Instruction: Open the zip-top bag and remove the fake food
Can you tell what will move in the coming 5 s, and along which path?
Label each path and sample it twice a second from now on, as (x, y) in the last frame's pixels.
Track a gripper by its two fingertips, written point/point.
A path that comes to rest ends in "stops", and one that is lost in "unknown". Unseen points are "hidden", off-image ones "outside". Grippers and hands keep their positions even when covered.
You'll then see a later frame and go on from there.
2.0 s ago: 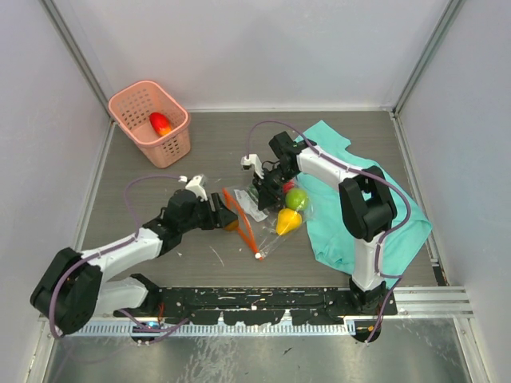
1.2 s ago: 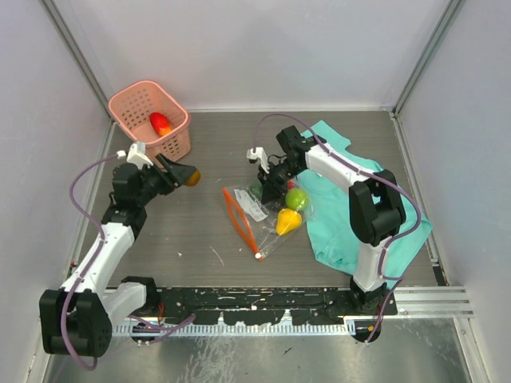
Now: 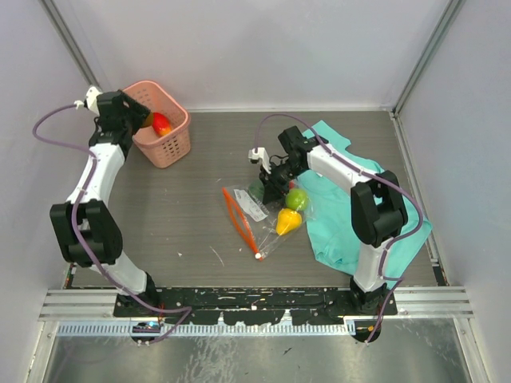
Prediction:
brown kiwi: (145, 119) (152, 143) hidden hidden hidden hidden hidden hidden hidden hidden hidden
robot's left gripper: (132, 126)/(145, 108) (127, 131)/(144, 108) (157, 132)/(173, 120) (197, 170)/(210, 167) (210, 212)/(223, 217) (220, 221)/(235, 229) (219, 218)/(235, 230) (215, 217)/(233, 229) (217, 219)/(232, 232) (217, 220)/(232, 235) (225, 228)/(240, 245)
robot's right gripper: (263, 203)/(263, 200) (264, 201)/(264, 199) (269, 197)/(269, 194) (274, 205)/(273, 201) (276, 204)/(275, 199) (281, 199)/(281, 195) (285, 196)/(284, 190) (283, 190)/(281, 184) (287, 198)/(285, 192) stops

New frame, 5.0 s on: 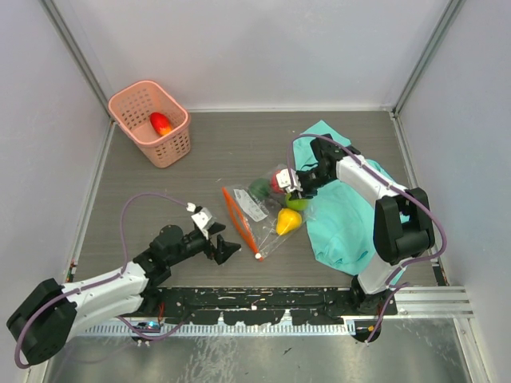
clear zip-top bag with orange zipper: (267, 212) (269, 212) (270, 211) (269, 215) (268, 218) (267, 220) (270, 221) (269, 223) (269, 225) (269, 228) (269, 230)
dark purple fruit: (272, 204) (273, 204) (274, 203) (270, 208) (266, 212) (263, 216) (264, 216) (262, 218) (255, 224) (249, 231) (244, 236)
dark green avocado: (259, 189) (260, 189) (260, 189) (258, 193) (255, 196) (253, 199) (255, 199) (255, 201) (256, 201) (259, 204) (259, 205)
yellow pear: (288, 221) (290, 220) (292, 219) (289, 224) (285, 229) (282, 234) (286, 232) (284, 234) (281, 236) (279, 240) (277, 242)
green apple: (297, 199) (297, 198) (298, 197) (296, 202) (295, 208) (294, 212) (295, 211) (295, 212) (294, 214) (293, 218) (292, 222)
red apple: (280, 181) (281, 180) (282, 179) (281, 182) (280, 186) (279, 189) (280, 189) (279, 190) (279, 192) (280, 195) (280, 198)
robot's left gripper: (226, 227)/(240, 244) (226, 226)/(240, 245) (229, 226)/(242, 242) (239, 224)/(248, 234) (242, 221)/(251, 231) (244, 220)/(253, 233) (247, 225)/(252, 234) (245, 224)/(253, 236) (244, 219)/(255, 235) stops
robot's right gripper: (289, 200)/(286, 193) (290, 200)/(287, 192) (289, 201)/(286, 190) (283, 205)/(280, 197) (278, 210)/(277, 207) (275, 220)/(271, 213) (274, 216)/(268, 205) (270, 221)/(266, 214) (267, 226)/(264, 221) (264, 230)/(262, 227) (262, 233)/(260, 230)

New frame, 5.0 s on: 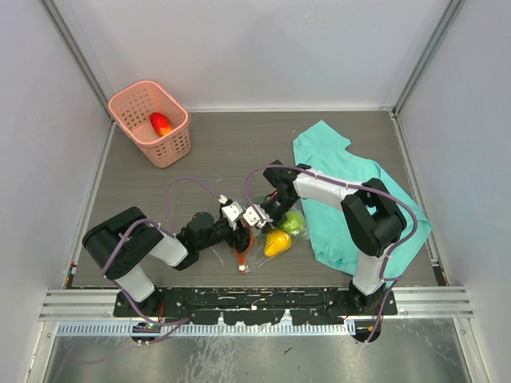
dark purple fruit: (244, 236) (243, 236) (241, 236) (241, 238) (241, 238) (241, 236) (237, 232) (229, 228) (209, 196) (178, 156) (148, 126)
robot's left gripper: (244, 217)/(258, 235) (245, 217)/(258, 236) (243, 217)/(257, 234) (243, 219)/(256, 238) (246, 221)/(258, 238) (250, 222)/(259, 235) (242, 221)/(252, 234) (226, 224)/(239, 232) (209, 196)/(222, 198) (173, 158)/(185, 150) (143, 134)/(156, 120)
robot's right gripper: (262, 233)/(259, 230) (262, 233)/(258, 229) (264, 230)/(259, 224) (271, 216)/(268, 210) (259, 223)/(258, 220) (259, 223)/(258, 222) (262, 219)/(262, 219) (266, 216)/(265, 215) (263, 202)/(263, 200) stops

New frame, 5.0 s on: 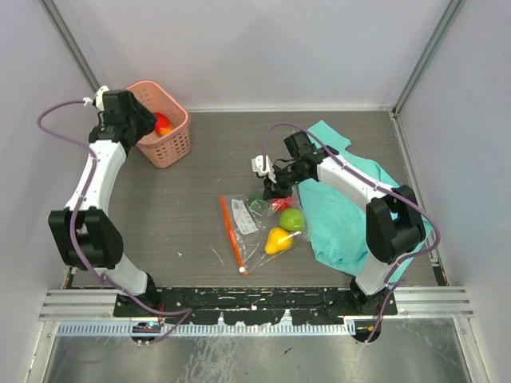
dark purple fruit: (146, 124) (144, 128) (148, 140) hidden hidden (153, 142) stops
dark green avocado: (257, 203) (257, 203) (257, 203) (257, 203) (257, 203) (257, 203) (257, 203) (257, 203) (257, 205) (255, 211) (253, 216)
robot's left gripper: (141, 133)/(154, 118) (132, 132)/(151, 112) (129, 132)/(149, 111) (136, 138)/(157, 119) (166, 147)/(184, 139) (190, 180)/(201, 175) (214, 214)/(216, 213) (224, 228)/(225, 228) (228, 228)/(230, 228) (231, 229)/(235, 232) (233, 226)/(242, 236)
robot's right gripper: (263, 199)/(263, 197) (264, 199)/(263, 197) (264, 199)/(263, 197) (264, 200)/(263, 198) (264, 202)/(264, 199) (264, 202)/(264, 199) (266, 202)/(265, 198) (269, 197)/(266, 190) (266, 199)/(262, 191) (264, 206)/(261, 200) (261, 213)/(258, 208)

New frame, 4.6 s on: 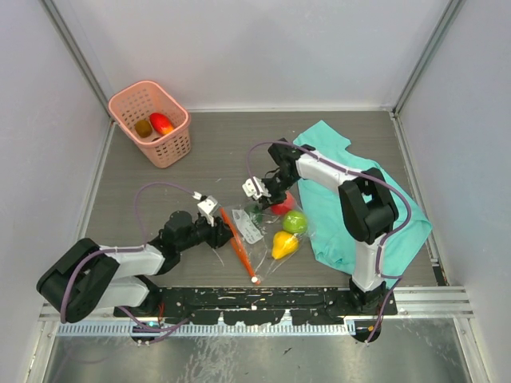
dark green avocado: (254, 214) (253, 218) (251, 225) (241, 231) (237, 233) (232, 234) (223, 227) (214, 214) (195, 183) (169, 146) (152, 121)
yellow pear: (284, 244) (283, 246) (276, 251) (272, 252) stops
green apple: (295, 223) (294, 224) (291, 231) stops
robot's left gripper: (231, 227)/(236, 232) (233, 228)/(245, 241) (233, 224)/(250, 239) (237, 223)/(252, 235) (240, 223)/(253, 232) (235, 228)/(248, 236) (219, 227)/(234, 231) (208, 216)/(224, 217) (194, 184)/(210, 182) (168, 150)/(182, 140) (138, 125)/(152, 111)
robot's right gripper: (262, 209)/(259, 204) (261, 214)/(258, 209) (259, 225)/(257, 219) (254, 225)/(252, 222) (252, 225)/(252, 223) (260, 216)/(259, 214) (260, 212)/(259, 211) (260, 211)/(259, 208) (259, 206)/(258, 203) stops

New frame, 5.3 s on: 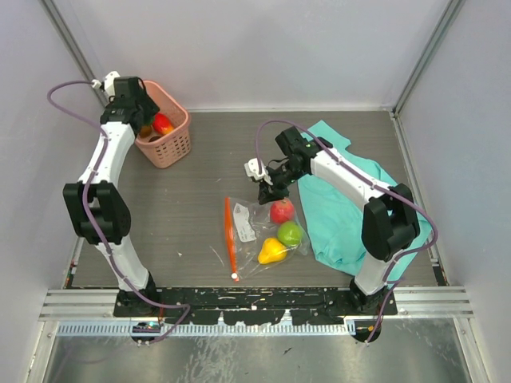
clear zip-top bag with orange zipper: (264, 236) (264, 236) (264, 236) (264, 236) (264, 236) (263, 235) (261, 234) (260, 232) (260, 229) (261, 221) (261, 221)
dark purple fruit: (155, 144) (146, 138) hidden (148, 137) stops
yellow pear: (272, 251) (272, 251) (272, 251) (272, 251) (272, 250) (269, 249) (266, 247) (263, 245) (261, 241) (258, 235) (261, 236)
green apple: (290, 234) (290, 234) (290, 234) (291, 235) (291, 235) (291, 234) (290, 233) (289, 232) (289, 228) (290, 217) (291, 214)
red apple: (282, 211) (282, 211) (282, 211) hidden (282, 211) (280, 210) (279, 208) (278, 207) (277, 203) (275, 195) (273, 193)
robot's left gripper: (137, 121)/(152, 109) (133, 124)/(156, 107) (159, 131)/(179, 124) (210, 200)/(224, 203) (223, 236)/(233, 235) (231, 244)/(239, 243) (224, 245)/(235, 244) (231, 244)/(238, 243) (241, 240)/(242, 240) (245, 236)/(245, 236) (247, 243)/(248, 243)
robot's right gripper: (259, 204)/(258, 201) (259, 204)/(258, 200) (262, 209)/(259, 202) (275, 237)/(269, 228) (281, 252)/(271, 239) (281, 250)/(273, 238) (279, 248)/(271, 235) (275, 250)/(267, 233) (271, 242)/(268, 232) (272, 225)/(272, 225) (274, 232)/(271, 218)

